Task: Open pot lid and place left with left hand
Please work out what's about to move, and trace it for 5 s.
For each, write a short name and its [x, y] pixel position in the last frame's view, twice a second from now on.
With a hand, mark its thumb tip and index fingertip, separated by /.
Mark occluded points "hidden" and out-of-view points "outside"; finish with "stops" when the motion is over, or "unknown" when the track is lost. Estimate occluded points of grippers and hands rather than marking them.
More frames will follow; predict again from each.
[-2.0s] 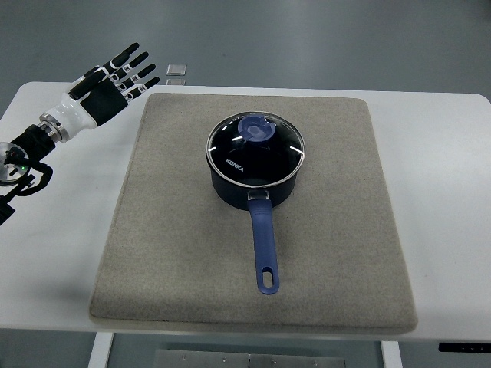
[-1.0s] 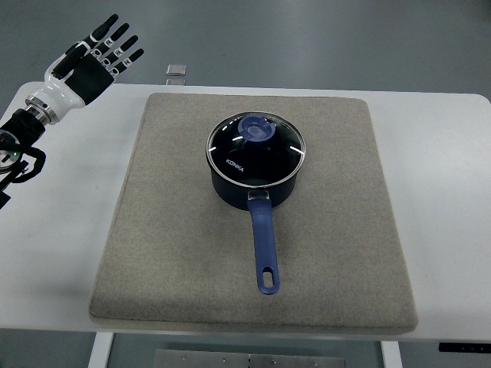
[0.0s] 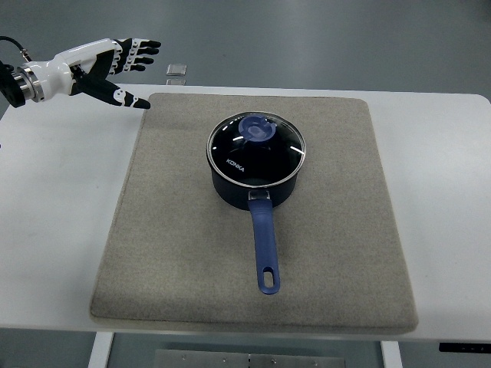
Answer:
glass pot lid with blue knob: [255, 149] [255, 149] [255, 149] [255, 149] [255, 149] [255, 149] [254, 150] [254, 150] [255, 148] [249, 144] [216, 129]
black and white robot hand: [150, 106]/[160, 44] [183, 118]/[220, 52] [209, 133]/[265, 79] [225, 142]/[287, 101] [229, 143]/[284, 109] [239, 146]/[282, 123] [242, 146]/[277, 128] [244, 146]/[276, 126] [245, 145]/[276, 123] [239, 140]/[270, 118] [208, 125]/[235, 105]

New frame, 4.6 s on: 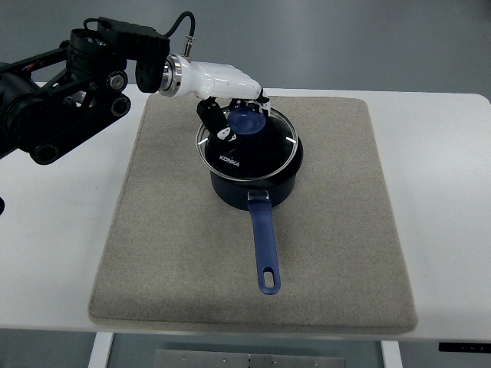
glass pot lid with blue knob: [247, 143] [207, 125] [169, 115] [140, 137] [147, 155] [151, 160] [159, 160] stops
black and white robot hand: [237, 139]/[269, 117] [199, 121]/[226, 102] [163, 112]/[186, 94] [135, 134]/[156, 116] [142, 153]/[162, 135] [147, 158]/[166, 140] [155, 159]/[174, 142] [153, 162]/[180, 129] [153, 149]/[179, 99] [158, 107]/[167, 54] [158, 64]/[152, 29]

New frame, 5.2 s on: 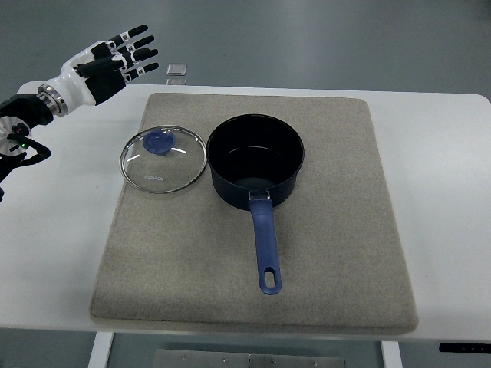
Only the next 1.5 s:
black and white robot hand: [157, 51]/[147, 27] [154, 50]/[146, 36] [152, 51]/[145, 41] [153, 53]/[146, 42]

